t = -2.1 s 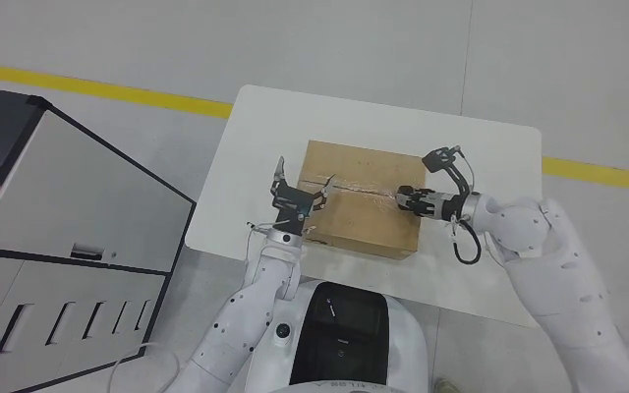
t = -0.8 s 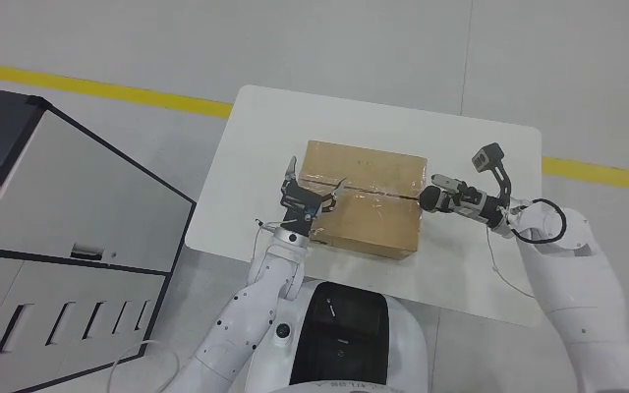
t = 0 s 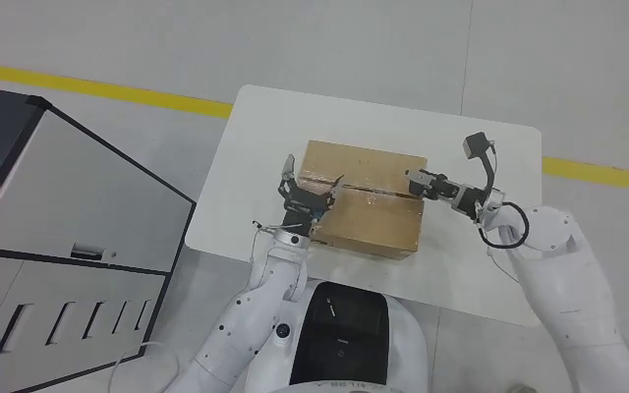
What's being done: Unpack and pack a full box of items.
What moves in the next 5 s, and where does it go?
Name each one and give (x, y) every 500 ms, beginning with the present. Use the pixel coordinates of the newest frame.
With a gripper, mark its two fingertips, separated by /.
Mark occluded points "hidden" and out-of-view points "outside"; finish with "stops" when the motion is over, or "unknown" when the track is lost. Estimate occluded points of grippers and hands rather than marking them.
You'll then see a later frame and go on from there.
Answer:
left gripper: (292, 155)/(343, 176) (269, 161)/(321, 178) (271, 162)/(322, 180) (286, 173)/(336, 195) (318, 193)/(360, 222) (341, 196)/(367, 218) (355, 198)/(365, 208) (362, 202)/(364, 209) (366, 199)/(367, 207) stops
right gripper: (407, 174)/(410, 187) (382, 171)/(392, 185) (371, 176)/(379, 186) (374, 176)/(378, 176) (372, 174)/(376, 171) (371, 173)/(376, 170) (372, 174)/(376, 171) (373, 173)/(377, 173) (386, 161)/(388, 173) (420, 147)/(419, 164) (420, 148)/(419, 165)

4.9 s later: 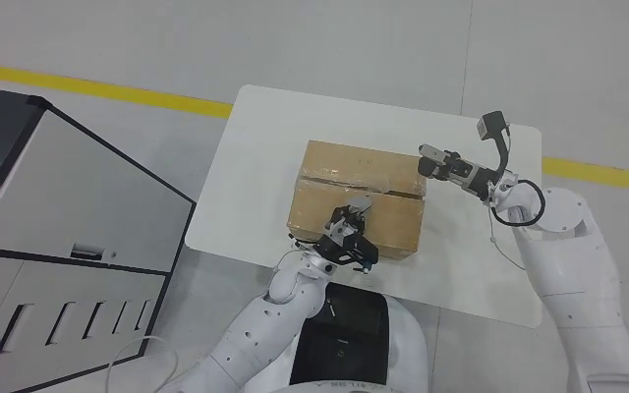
strip of clear packing tape: (344, 183) (346, 185) (349, 188) (356, 191) stops
left gripper: (367, 196)/(368, 204) (371, 196)/(371, 204) (386, 204)/(385, 211) (406, 208)/(403, 216) (413, 205)/(415, 216) (416, 201)/(425, 215) (420, 197)/(435, 214) (424, 197)/(440, 214) (423, 196)/(439, 212) (423, 196)/(439, 212) (413, 189)/(431, 204)
right gripper: (420, 148)/(419, 165) (420, 148)/(419, 165) (427, 144)/(424, 162) (436, 141)/(430, 161) (440, 145)/(432, 166) (444, 150)/(434, 172) (447, 155)/(435, 178) (449, 162)/(435, 185) (441, 169)/(427, 195) (434, 171)/(422, 199) (430, 174)/(420, 201)

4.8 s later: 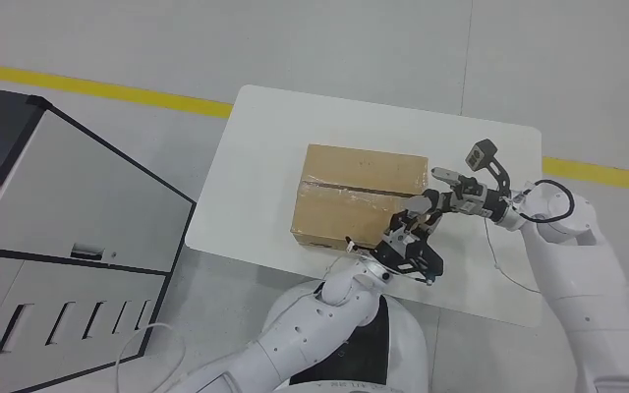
strip of clear packing tape: (360, 194) (360, 194) (360, 194) (360, 193) (359, 192) (358, 183) (358, 174) stops
left gripper: (425, 197)/(440, 212) (396, 177)/(416, 191) (364, 157)/(389, 170) (326, 144)/(353, 155) (314, 144)/(342, 155) (306, 157)/(336, 168) (297, 169)/(329, 181) (292, 175)/(325, 187) (293, 171)/(325, 185) stops
right gripper: (432, 171)/(421, 199) (425, 179)/(419, 202) (418, 187)/(417, 206) (411, 197)/(412, 209) (411, 199)/(413, 200) (409, 179)/(412, 181) (408, 159)/(411, 161) (406, 147)/(409, 150) (407, 149)/(409, 152) (408, 153)/(411, 156) (410, 157)/(412, 160)

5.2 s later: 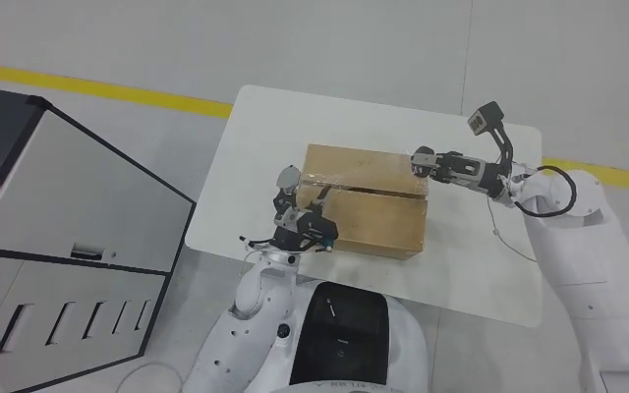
strip of clear packing tape: (359, 173) (360, 173) (360, 173) (360, 174) (361, 178) (362, 182) (363, 187) (363, 191) stops
left gripper: (292, 167)/(329, 186) (287, 157)/(317, 172) (291, 159)/(314, 174) (292, 158)/(312, 171) (301, 159)/(316, 173) (308, 161)/(321, 175) (314, 162)/(326, 178) (322, 164)/(333, 181) (337, 167)/(345, 184) (354, 171)/(360, 186) (372, 173)/(377, 188)
right gripper: (411, 159)/(413, 162) (414, 159)/(416, 163) (415, 160)/(417, 163) (415, 161)/(417, 164) (418, 167)/(419, 170) (422, 174)/(423, 177) (423, 181)/(425, 184) (425, 190)/(426, 194) (427, 191)/(429, 199) (429, 184)/(434, 201) (447, 174)/(446, 199)

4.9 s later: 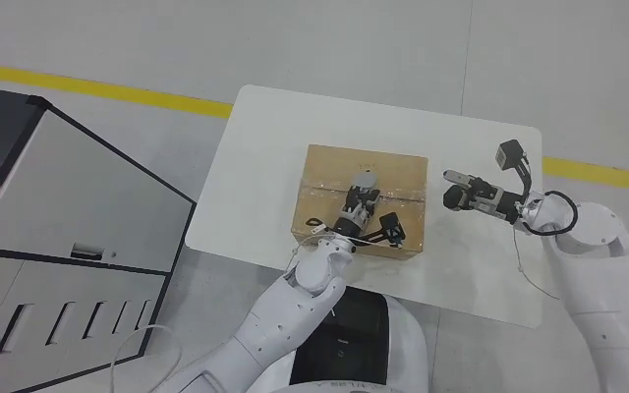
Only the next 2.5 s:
left gripper: (369, 172)/(374, 188) (386, 175)/(389, 190) (404, 175)/(404, 191) (423, 176)/(421, 192) (388, 129)/(404, 159) (248, 97)/(290, 135)
right gripper: (444, 174)/(444, 198) (458, 174)/(455, 201) (464, 174)/(459, 201) (466, 171)/(459, 198) (463, 163)/(455, 191) (526, 122)/(494, 152)

